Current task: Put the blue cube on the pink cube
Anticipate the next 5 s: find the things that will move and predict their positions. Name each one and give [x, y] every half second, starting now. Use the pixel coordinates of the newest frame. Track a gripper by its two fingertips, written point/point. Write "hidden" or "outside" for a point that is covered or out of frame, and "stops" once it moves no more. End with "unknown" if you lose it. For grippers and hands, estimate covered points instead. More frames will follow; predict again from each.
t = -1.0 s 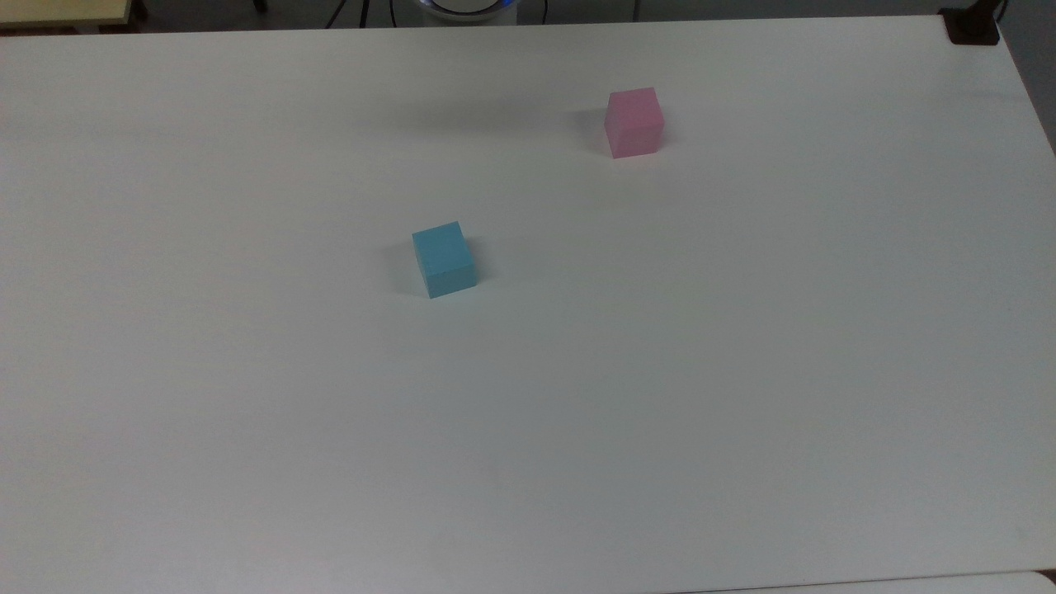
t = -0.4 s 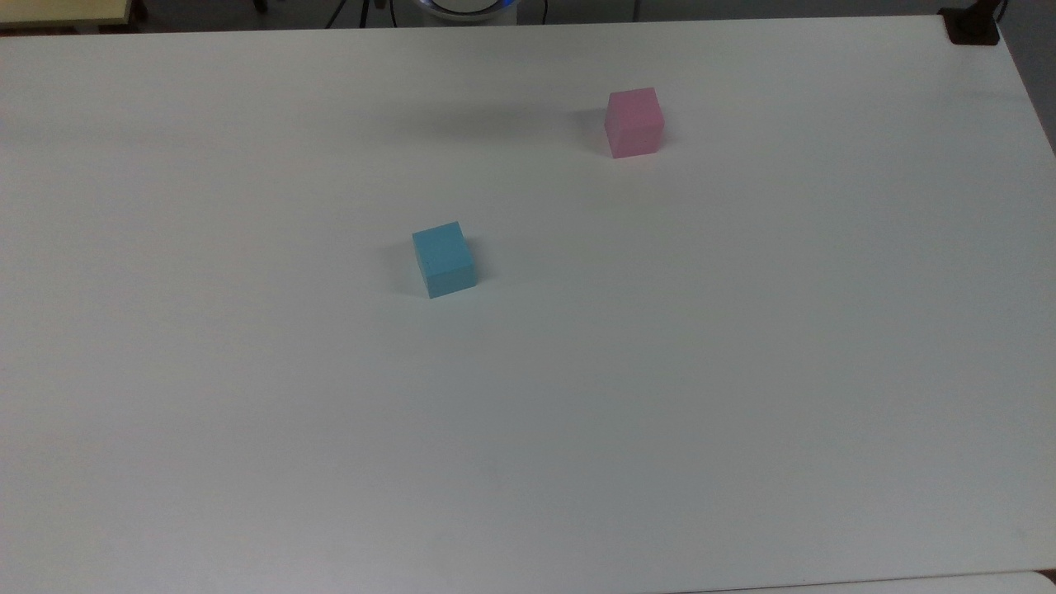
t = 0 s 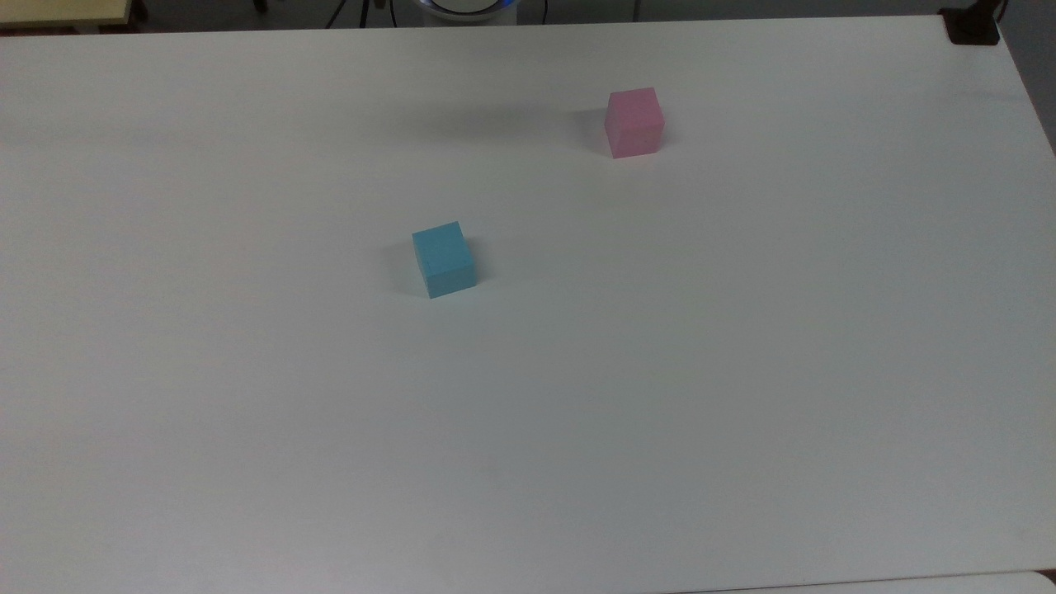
blue cube: [444, 259] [444, 259] [444, 259] [445, 259] [456, 253] [486, 146] [591, 43] [643, 52] [650, 84] [655, 96] [645, 93]
black two-finger robot gripper: outside [274, 25]/[375, 8] [326, 171]/[410, 153] [395, 239]/[473, 225] [428, 256]/[483, 245] [458, 146]/[514, 135] [562, 41]/[621, 27] [618, 52]/[674, 37] [627, 84]/[680, 69] [618, 96]/[686, 87] [558, 71]/[637, 78]

